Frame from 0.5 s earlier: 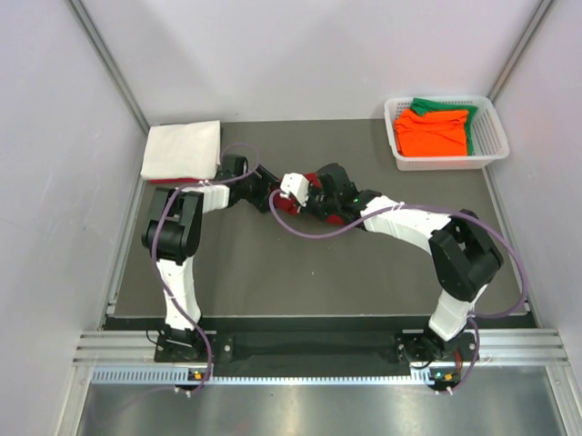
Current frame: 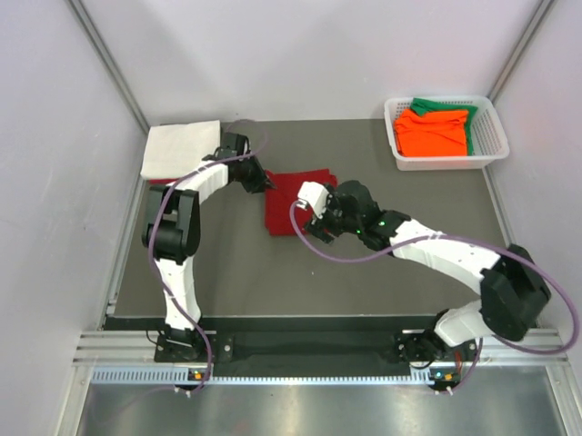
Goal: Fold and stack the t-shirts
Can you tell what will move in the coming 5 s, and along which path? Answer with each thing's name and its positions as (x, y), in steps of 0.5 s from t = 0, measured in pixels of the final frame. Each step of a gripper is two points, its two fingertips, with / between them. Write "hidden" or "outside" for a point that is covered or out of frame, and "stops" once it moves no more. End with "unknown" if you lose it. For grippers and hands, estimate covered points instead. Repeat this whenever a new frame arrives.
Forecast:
dark red folded t-shirt: (301, 202) (266, 187) (231, 172) (218, 159) (207, 149) (205, 148) (198, 148) (194, 148) (190, 148) (185, 146) (182, 144)
robot's left gripper: (274, 188)/(274, 188) (245, 155)/(245, 155) (218, 143)/(218, 143) (208, 129)/(208, 129) (201, 114)/(201, 114) (197, 113)/(197, 113) (182, 114)/(182, 114) (176, 120)/(176, 120) (167, 127)/(167, 127) (158, 129)/(158, 129) (143, 128)/(166, 129)
robot's right gripper: (313, 229)/(324, 206) (325, 239)/(340, 215) (327, 244)/(343, 220) (325, 251)/(339, 227) (324, 251)/(338, 227) (324, 252)/(337, 229) (323, 254)/(336, 231) (321, 255)/(335, 232) (316, 251)/(330, 228) (310, 250)/(324, 228) (308, 253)/(322, 232)

